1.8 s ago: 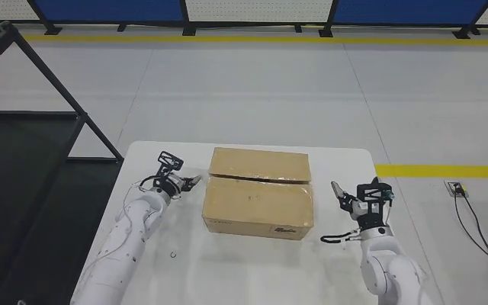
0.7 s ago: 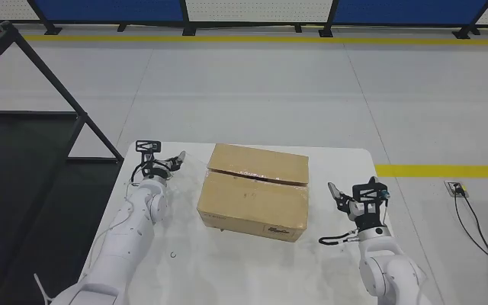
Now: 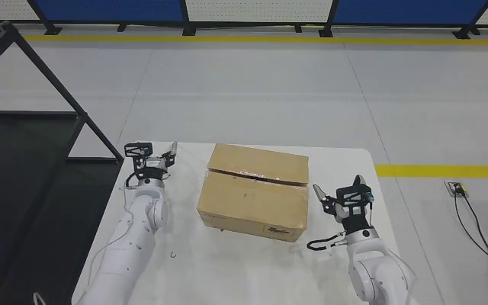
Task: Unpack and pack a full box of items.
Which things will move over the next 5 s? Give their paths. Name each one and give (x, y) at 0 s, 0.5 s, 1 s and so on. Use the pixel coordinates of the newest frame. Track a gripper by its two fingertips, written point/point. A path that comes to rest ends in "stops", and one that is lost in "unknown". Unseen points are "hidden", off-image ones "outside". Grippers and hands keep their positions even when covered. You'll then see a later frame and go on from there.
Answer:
clear tape strip: (190, 160) (182, 156) (177, 156) (173, 156) (170, 156) (170, 156) (167, 162) (167, 180) (172, 182) stops
robot's left gripper: (136, 145)/(178, 143) (119, 150)/(162, 142) (113, 154)/(156, 144) (103, 157)/(142, 142) (100, 163)/(134, 143) (101, 167)/(134, 144) (92, 174)/(122, 146) (93, 178)/(120, 149) (124, 158)/(158, 153) (131, 176)/(165, 191) (141, 180)/(173, 197)
robot's right gripper: (310, 187)/(359, 176) (311, 188)/(360, 178) (310, 190)/(359, 179) (310, 190)/(359, 179) (309, 190)/(358, 178) (310, 190)/(359, 179) (312, 191)/(361, 180) (312, 190)/(360, 180) (306, 189)/(352, 176) stops

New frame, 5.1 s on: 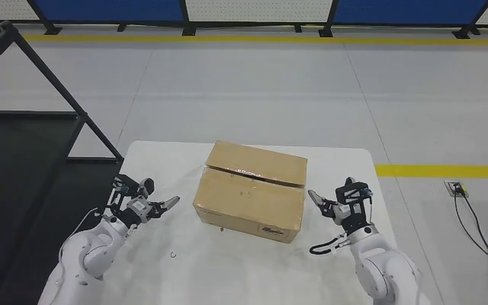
robot's left gripper: (149, 180)/(179, 199) (165, 178)/(197, 201) (172, 183)/(202, 210) (164, 181)/(196, 206) (157, 173)/(191, 191) (174, 176)/(205, 198) (180, 183)/(209, 208) (180, 186)/(210, 213) (147, 174)/(180, 190) (150, 175)/(184, 193) (172, 184)/(202, 209)
robot's right gripper: (306, 193)/(350, 179) (308, 195)/(347, 182) (301, 202)/(332, 187) (302, 203)/(326, 186) (306, 203)/(329, 187) (303, 213)/(323, 194) (310, 213)/(320, 195) (314, 200)/(316, 188) (311, 199)/(305, 189) (310, 197)/(311, 189) (304, 199)/(305, 191)

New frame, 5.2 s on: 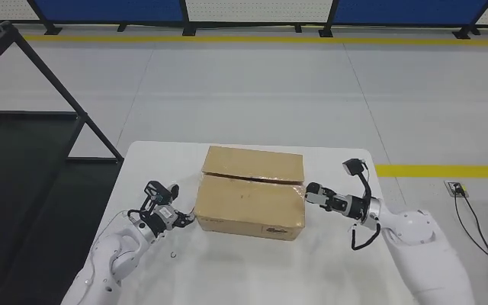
cardboard box: (251, 194) (251, 194) (250, 197) (249, 205) stops
robot's left gripper: (175, 185)/(205, 211) (161, 182)/(193, 203) (166, 182)/(193, 211) (172, 200)/(194, 238) (175, 196)/(198, 232) (174, 194)/(197, 229) (175, 193)/(199, 229) (179, 195)/(201, 230) stops
robot's right gripper: (307, 197)/(306, 189) (313, 199)/(301, 190) (305, 251)/(293, 223) (312, 264)/(300, 235) (320, 244)/(301, 226) (307, 186)/(295, 197) (291, 164)/(288, 184) (291, 139)/(286, 158) (292, 134)/(286, 155) (277, 115)/(279, 140) (273, 112)/(283, 138)

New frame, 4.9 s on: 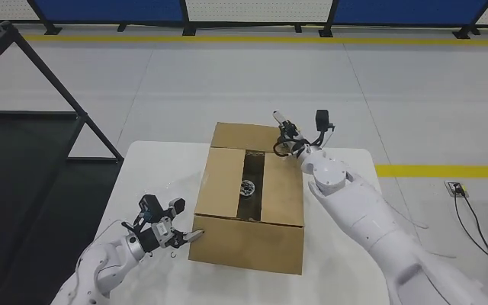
clear tape strip: (173, 182) (173, 182) (173, 182) (174, 182) (175, 182) (177, 182) (185, 181) (193, 180) (192, 179) stops
robot's left gripper: (181, 199)/(204, 234) (152, 182)/(183, 200) (170, 186)/(202, 208) (169, 187)/(201, 211) (148, 188)/(157, 182) (166, 192)/(166, 173) (185, 191)/(181, 165) (196, 184)/(186, 155) (197, 182)/(183, 154) (188, 171)/(171, 149) (180, 165)/(164, 150)

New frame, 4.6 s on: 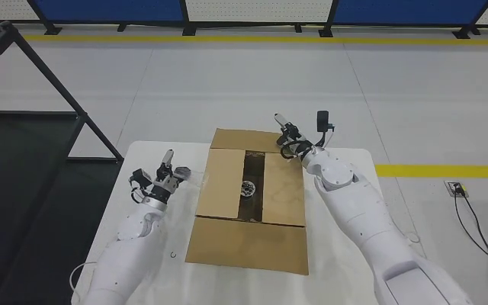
clear tape strip: (191, 178) (188, 177) (185, 177) (182, 179) (177, 179) (172, 180) (167, 180) (165, 179) (162, 179) (160, 179) (161, 184)
robot's left gripper: (186, 169)/(169, 149) (178, 165)/(163, 150) (170, 170)/(160, 159) (160, 173)/(151, 159) (146, 173)/(134, 158) (133, 175)/(118, 158) (127, 181)/(108, 159) (114, 184)/(88, 161) (109, 183)/(79, 163) (110, 185)/(80, 164) (99, 190)/(64, 172)

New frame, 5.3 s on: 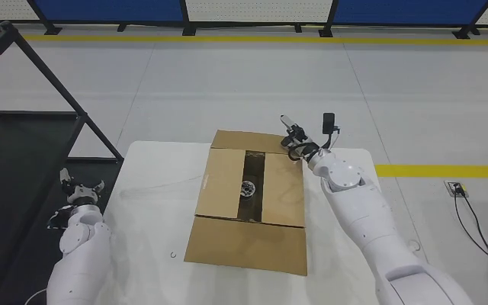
cardboard box: (250, 204) (250, 202) (249, 200) (249, 200) (249, 200) (249, 200) (249, 200) (245, 198) stops
robot's left gripper: (97, 185)/(59, 169) (107, 177)/(69, 164) (133, 201)/(113, 185) (149, 211)/(132, 197) (159, 210)/(149, 196) (143, 201)/(129, 186) (137, 201)/(120, 185) (130, 197)/(109, 184) (137, 200)/(100, 189) (158, 195)/(134, 180) (161, 197)/(141, 181)
robot's right gripper: (282, 114)/(286, 139) (287, 116)/(278, 138) (279, 138)/(272, 157) (239, 165)/(249, 182) (229, 162)/(242, 180) (219, 153)/(227, 169) (211, 152)/(219, 169) (182, 148)/(198, 164) (166, 157)/(188, 171) (164, 158)/(185, 171) (181, 144)/(190, 151)

